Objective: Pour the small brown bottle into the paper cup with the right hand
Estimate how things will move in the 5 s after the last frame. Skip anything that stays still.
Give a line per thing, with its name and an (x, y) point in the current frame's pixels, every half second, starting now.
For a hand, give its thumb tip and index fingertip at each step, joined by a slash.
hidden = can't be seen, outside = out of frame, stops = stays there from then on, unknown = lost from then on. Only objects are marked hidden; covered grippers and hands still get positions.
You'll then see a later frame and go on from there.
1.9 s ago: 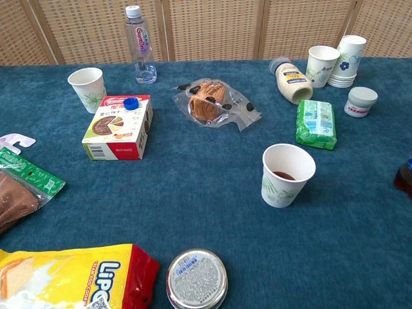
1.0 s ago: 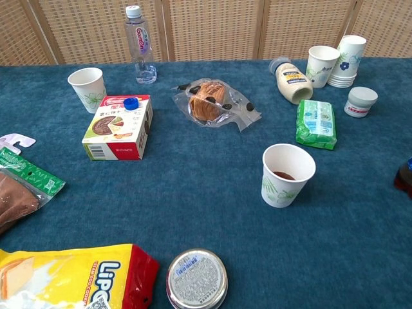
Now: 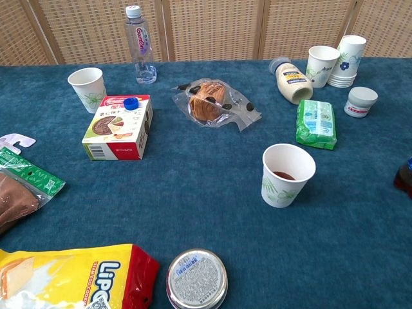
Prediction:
small brown cola bottle with blue label: (407, 175) (407, 175) (407, 175) (407, 175) (407, 175) (407, 175) (407, 175) (407, 175) (407, 174) (410, 168) (408, 159)
right robot hand: outside outside outside outside outside outside outside outside (411, 154)/(406, 134) outside (409, 143)/(404, 121)

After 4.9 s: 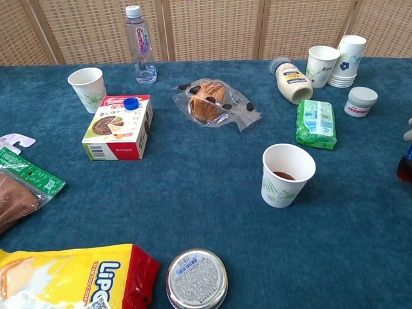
small brown cola bottle with blue label: (408, 164) (407, 143) (398, 133) (389, 126) (375, 132) (361, 133) (355, 134) (350, 134) (346, 133) (340, 137) (338, 136)
right robot hand: (411, 144)/(409, 122) (397, 138)/(385, 116) (381, 139)/(368, 116) (367, 140)/(353, 115) (350, 152)/(337, 126) (339, 154)/(325, 128) (334, 155)/(320, 129) (330, 155)/(316, 128) (329, 154)/(315, 125) (325, 157)/(310, 127) (325, 156)/(310, 127)

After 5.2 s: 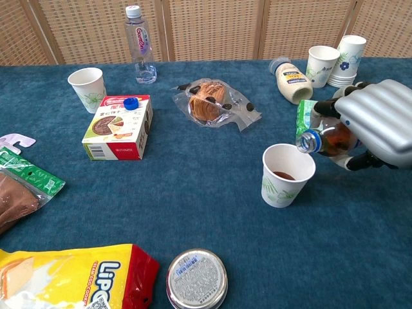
small brown cola bottle with blue label: (339, 135) (338, 135) (339, 133) (340, 131) (340, 131) (342, 131) (359, 115) (394, 110) (409, 116) hidden hidden
right robot hand: (327, 154)/(311, 126) (330, 154)/(311, 124) (333, 152)/(312, 121) (337, 149)/(314, 119) (338, 148)/(315, 118) (329, 152)/(315, 122) (335, 134)/(329, 103) (378, 105)/(375, 81) (411, 100)/(409, 84) outside outside

